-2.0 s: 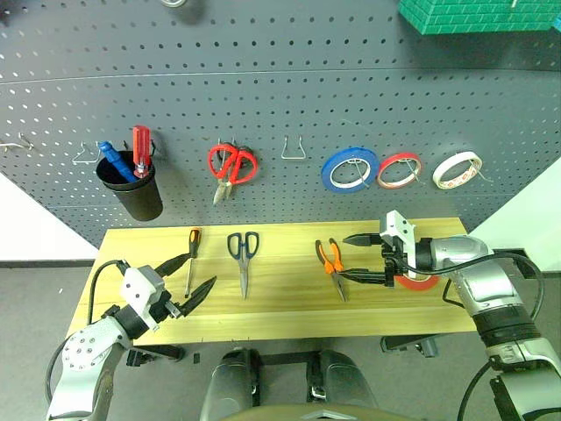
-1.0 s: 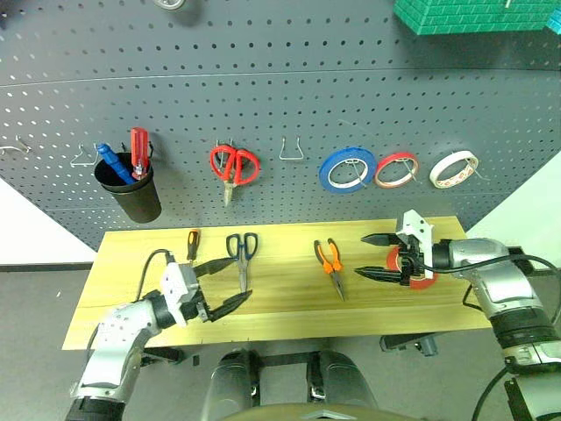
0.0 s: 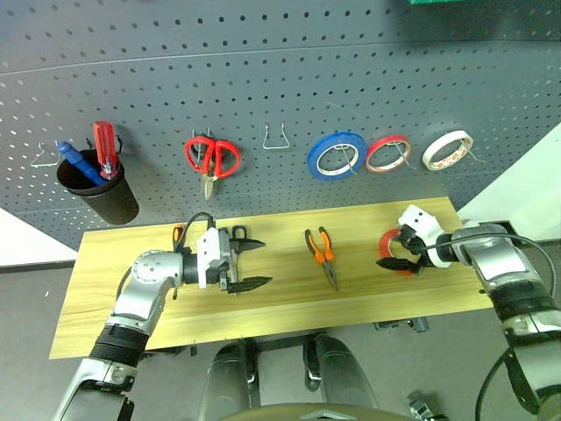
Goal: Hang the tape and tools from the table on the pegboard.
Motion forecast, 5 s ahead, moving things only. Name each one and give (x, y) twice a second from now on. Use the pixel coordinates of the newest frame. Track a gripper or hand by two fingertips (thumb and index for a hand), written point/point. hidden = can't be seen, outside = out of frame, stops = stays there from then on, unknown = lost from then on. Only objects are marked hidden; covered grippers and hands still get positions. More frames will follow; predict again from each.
large red tape roll: (402, 251) (408, 242) (409, 241) (408, 249) (409, 228) (406, 192) (392, 163) (377, 155) (374, 156) (374, 156) (381, 156)
orange-handled pliers: (323, 257) (326, 247) (326, 246) (328, 246) (322, 248) (314, 250) (308, 251) (310, 251) (313, 253) stops
blue-handled scissors: (232, 254) (230, 245) (231, 243) (232, 242) (226, 247) (221, 253) (216, 257) (219, 257) (223, 257) stops
orange and black screwdriver: (177, 256) (174, 245) (173, 243) (175, 242) (170, 249) (165, 259) (161, 266) (163, 264) (167, 263) stops
left gripper: (266, 244)/(273, 278) (267, 242)/(276, 277) (267, 244)/(277, 279) (267, 239)/(276, 275) (266, 224)/(276, 261) (268, 210)/(278, 248) (267, 201)/(278, 239) (259, 200)/(272, 236) (251, 199)/(266, 234) (244, 208)/(261, 242) (231, 230)/(253, 256)
right gripper: (391, 239)/(376, 262) (401, 237)/(389, 259) (398, 244)/(394, 254) (401, 256)/(395, 266) (401, 237)/(393, 248) (396, 205)/(386, 216) (382, 178)/(371, 188) (363, 166)/(351, 184) (363, 175)/(346, 203) (372, 204)/(355, 231) (339, 226)/(323, 245)

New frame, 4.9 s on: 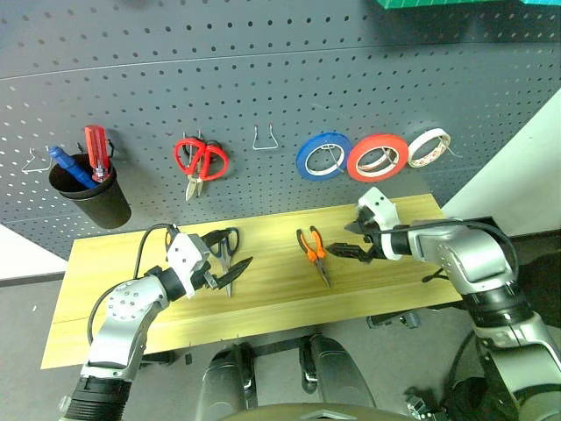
large red tape roll: (378, 158) (394, 149) (406, 136) (407, 135) (410, 136) (418, 139) (412, 146) (394, 155) (394, 162) (401, 160) (395, 160)
orange-handled pliers: (316, 254) (323, 249) (326, 241) (326, 240) (322, 237) (312, 238) (305, 160) (303, 65) (280, 44) (272, 66) (280, 101)
blue-handled scissors: (225, 257) (229, 249) (229, 239) (228, 238) (227, 238) (231, 238) (231, 244) (230, 249) (234, 251) stops
orange and black screwdriver: (170, 262) (172, 250) (170, 240) (170, 239) (169, 239) (172, 238) (174, 245) (174, 250) (180, 252) stops
left gripper: (232, 231)/(253, 257) (226, 228)/(250, 253) (232, 232)/(256, 256) (234, 232)/(258, 258) (235, 235)/(256, 260) (234, 229)/(256, 257) (219, 199)/(241, 230) (201, 174)/(227, 210) (180, 167)/(209, 202) (173, 165)/(206, 198) (174, 163)/(207, 196)
right gripper: (344, 227)/(325, 248) (323, 219)/(315, 232) (322, 221)/(311, 237) (320, 226)/(309, 239) (319, 232)/(312, 242) (315, 231)/(306, 248) (310, 156)/(295, 179) (309, 66)/(288, 82) (291, 42)/(265, 55) (280, 63)/(256, 81) (289, 103)/(268, 114)
human hand: outside (557, 185)/(550, 189) outside outside outside outside outside (558, 209)/(552, 211) outside outside (558, 210)/(551, 212)

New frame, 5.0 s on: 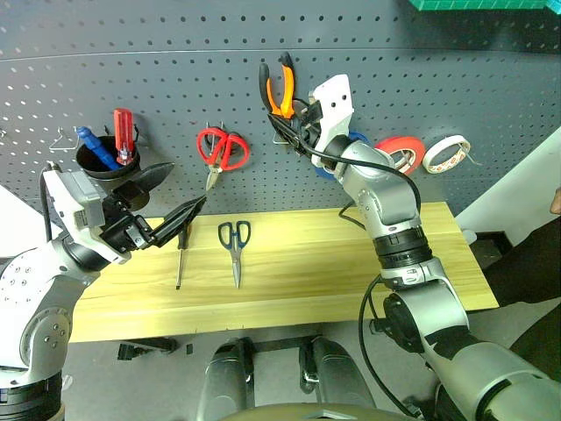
large red tape roll: (395, 160) (392, 159) (388, 158) (387, 158) (389, 156) (400, 143) (399, 141) (399, 139) (399, 137) (406, 138) (406, 136)
orange-handled pliers: (280, 101) (280, 110) (280, 120) (281, 125) (281, 122) (283, 104) (282, 102) (280, 100) stops
blue-handled scissors: (235, 250) (234, 250) (234, 251) (234, 251) (233, 248) (231, 240) (231, 239) (230, 237) (229, 238) (230, 242) (231, 245)
orange and black screwdriver: (181, 250) (181, 251) (181, 251) (181, 252) (181, 249) (178, 239) stops
left gripper: (174, 163)/(207, 196) (182, 179)/(213, 204) (189, 194)/(219, 212) (201, 218)/(230, 230) (196, 230)/(232, 244) (207, 246)/(240, 251) (215, 247)/(238, 250) (222, 249)/(235, 250) (225, 251)/(233, 252) (224, 255)/(232, 255) (221, 258)/(230, 262)
right gripper: (289, 103)/(268, 114) (297, 135)/(280, 153) (304, 166)/(293, 193) (309, 197)/(303, 227) (302, 196)/(301, 231) (306, 202)/(307, 236) (309, 204)/(309, 237) (313, 205)/(311, 239) (314, 200)/(311, 233) (312, 186)/(308, 220) (312, 183)/(313, 220)
human hand: (558, 210)/(551, 212) (557, 207)/(550, 209) (556, 204)/(549, 205) (559, 198)/(557, 200) outside outside outside outside outside outside outside

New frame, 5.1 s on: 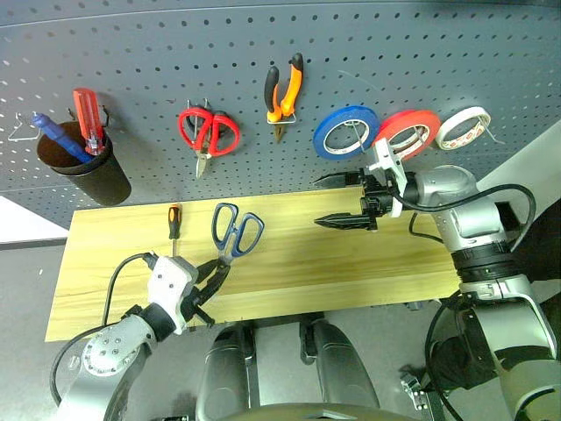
large red tape roll: (406, 136) (398, 141) (392, 147) (387, 152) (389, 152) (387, 153) (387, 154) (384, 153) (384, 153) (392, 150) (401, 134)
orange-handled pliers: (282, 97) (281, 103) (282, 111) (279, 118) (280, 118) (279, 120) (279, 120) (278, 120) (279, 120) (284, 115) (284, 95)
blue-handled scissors: (231, 246) (217, 189) (188, 149) (206, 153) (202, 168) (212, 174) (219, 166) (217, 161) (215, 160) (222, 155) (217, 139)
orange and black screwdriver: (174, 237) (175, 239) (178, 244) (177, 247) (178, 247) (178, 248) hidden hidden (179, 247) (182, 244) (176, 234)
left gripper: (221, 259)/(230, 264) (211, 207)/(224, 215) (187, 172)/(202, 179) (202, 175)/(216, 181) (198, 189)/(212, 194) (208, 193)/(220, 197) (211, 180)/(232, 186) (200, 171)/(238, 182) (167, 220)/(205, 226) (154, 218)/(192, 220) (144, 209)/(179, 209)
right gripper: (312, 182)/(314, 221) (314, 175)/(316, 215) (317, 156)/(322, 199) (323, 145)/(329, 192) (324, 145)/(330, 191) (326, 141)/(330, 189) (327, 138)/(329, 185) (326, 146)/(328, 195) (290, 196)/(295, 237) (274, 202)/(276, 240) (274, 198)/(275, 233)
human hand: outside (559, 182)/(557, 183) (556, 188)/(549, 189) (556, 182)/(549, 186) (556, 182)/(549, 186) (552, 177)/(543, 179) (554, 179)/(545, 181) (549, 182)/(540, 184) (543, 187)/(535, 190) (551, 189)/(543, 190) (559, 176)/(556, 177)

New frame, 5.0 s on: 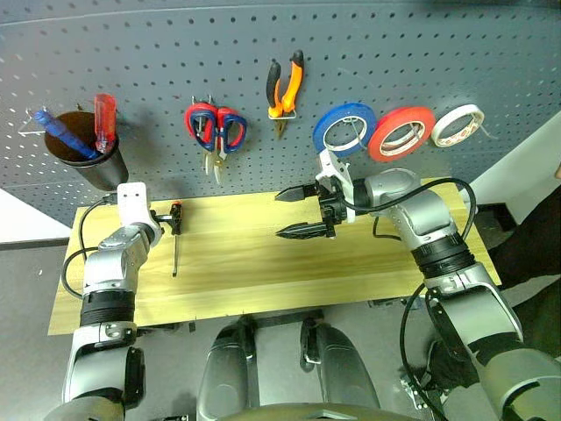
large red tape roll: (401, 134) (411, 119) (409, 118) (407, 126) (402, 137) (397, 150) (399, 162) (401, 174) (402, 172) (394, 171) (384, 168)
orange-handled pliers: (284, 95) (283, 75) (281, 75) (284, 85) (285, 98) (288, 113) (297, 124) (306, 136) (306, 136) (299, 136) (289, 135)
blue-handled scissors: (217, 139) (209, 125) (204, 127) (211, 133) (213, 142) (220, 153) (232, 159) (245, 165) (249, 165) (240, 167) (230, 169)
orange and black screwdriver: (176, 234) (172, 226) (168, 232) (174, 232) (182, 225) (155, 185) (110, 125) (65, 66) (74, 58) (111, 103) (134, 142)
left gripper: (144, 209)/(179, 209) (158, 213)/(194, 213) (161, 225)/(172, 224) (169, 224)/(179, 224) (178, 219)/(189, 219) (148, 181)/(164, 181) (99, 125)/(123, 125) (51, 69)/(82, 69) (62, 58)/(87, 56) (94, 77)/(123, 80) (111, 90)/(152, 101)
right gripper: (274, 198)/(275, 233) (283, 202)/(285, 236) (288, 202)/(291, 237) (292, 187)/(297, 225) (296, 171)/(301, 211) (292, 161)/(299, 203) (284, 150)/(293, 194) (276, 140)/(286, 185) (258, 144)/(260, 186) (270, 138)/(268, 179) (283, 144)/(279, 184)
human hand: (559, 176)/(556, 177) outside outside outside (559, 181)/(554, 182) (557, 192)/(551, 193) (558, 205)/(554, 207) (559, 219)/(557, 221) (559, 221)/(555, 223) (554, 216)/(547, 218) (545, 208)/(535, 210)

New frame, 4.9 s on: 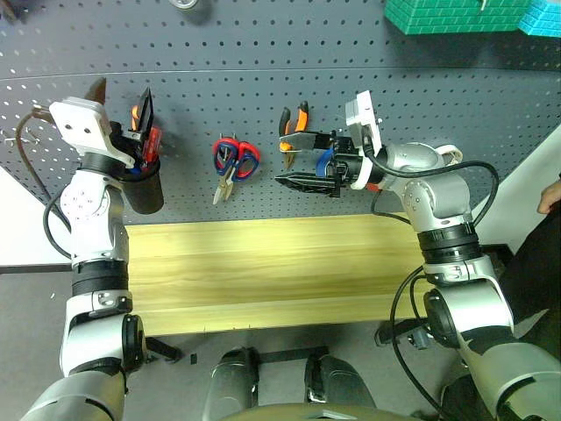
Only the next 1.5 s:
large red tape roll: (387, 169) (374, 164) (362, 158) (354, 155)
orange-handled pliers: (293, 135) (276, 135) (260, 134) (250, 134)
blue-handled scissors: (233, 168) (218, 171) (202, 173) (193, 175)
orange and black screwdriver: (138, 140) (121, 149) (105, 159) (96, 164)
left gripper: (105, 77)/(148, 87) (135, 141)/(166, 157) (164, 205)/(183, 227) (181, 243)/(194, 269)
right gripper: (279, 138)/(274, 178) (299, 168)/(297, 207) (319, 198)/(320, 235) (330, 217)/(333, 253)
human hand: (548, 210)/(538, 212) (533, 196)/(524, 198) (519, 181)/(509, 185) (510, 173)/(501, 176)

